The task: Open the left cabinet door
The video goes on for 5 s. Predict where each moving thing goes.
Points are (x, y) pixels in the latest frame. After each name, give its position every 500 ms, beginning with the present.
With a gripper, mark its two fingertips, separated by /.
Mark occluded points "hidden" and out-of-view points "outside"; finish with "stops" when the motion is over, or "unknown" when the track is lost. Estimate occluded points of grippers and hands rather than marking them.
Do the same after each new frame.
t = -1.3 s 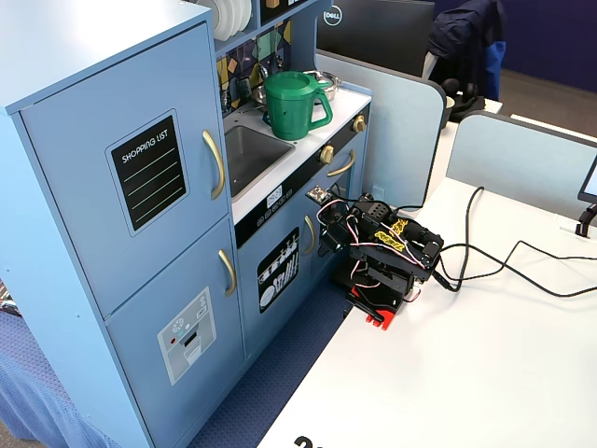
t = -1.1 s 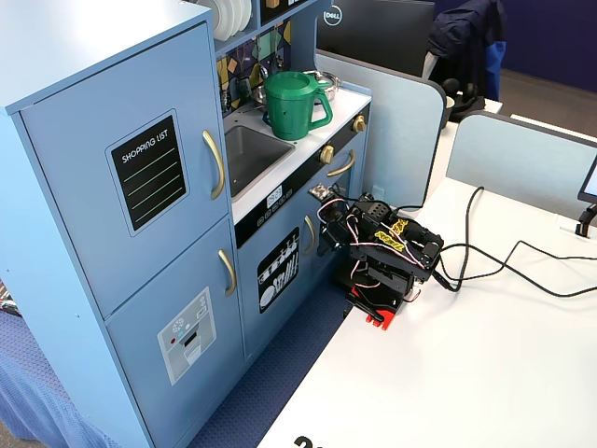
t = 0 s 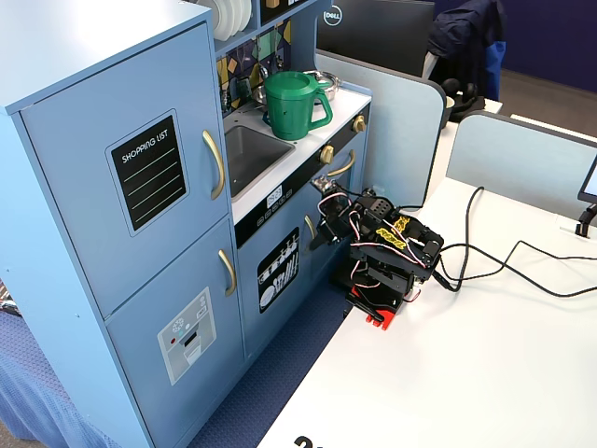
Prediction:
blue cabinet door with shopping list: (136, 164) (136, 164) (136, 164) (136, 164) (136, 164) (136, 164) (136, 164) (137, 164) (145, 168) (159, 175) (158, 174)
black robot gripper: (307, 249)/(311, 245) (292, 221)/(296, 211) (276, 192)/(281, 177) (260, 171)/(264, 151) (245, 180)/(248, 159) (231, 188)/(234, 167) (220, 190)/(223, 170) (208, 198)/(209, 177) (215, 201)/(214, 177) (234, 228)/(231, 202) (260, 212)/(259, 186)

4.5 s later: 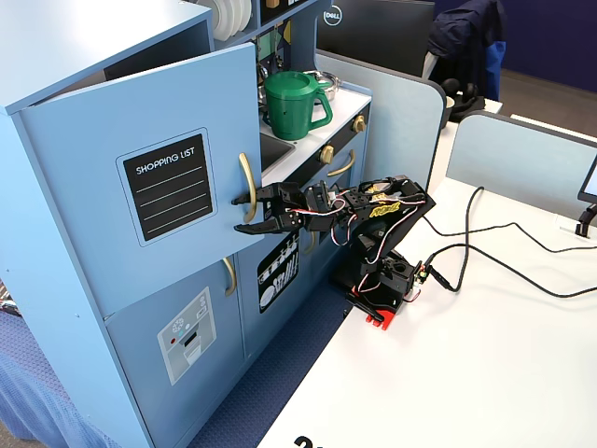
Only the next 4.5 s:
blue cabinet door with shopping list: (159, 175) (158, 174) (162, 177) (166, 180) (170, 185) (175, 195) stops
black robot gripper: (234, 228)/(231, 202) (260, 212)/(259, 186) (253, 211)/(253, 185) (247, 210)/(246, 185) (249, 220)/(248, 194) (260, 245)/(256, 218) (256, 223)/(256, 199) (283, 232)/(283, 210) (308, 249)/(310, 232) (317, 257)/(322, 252)

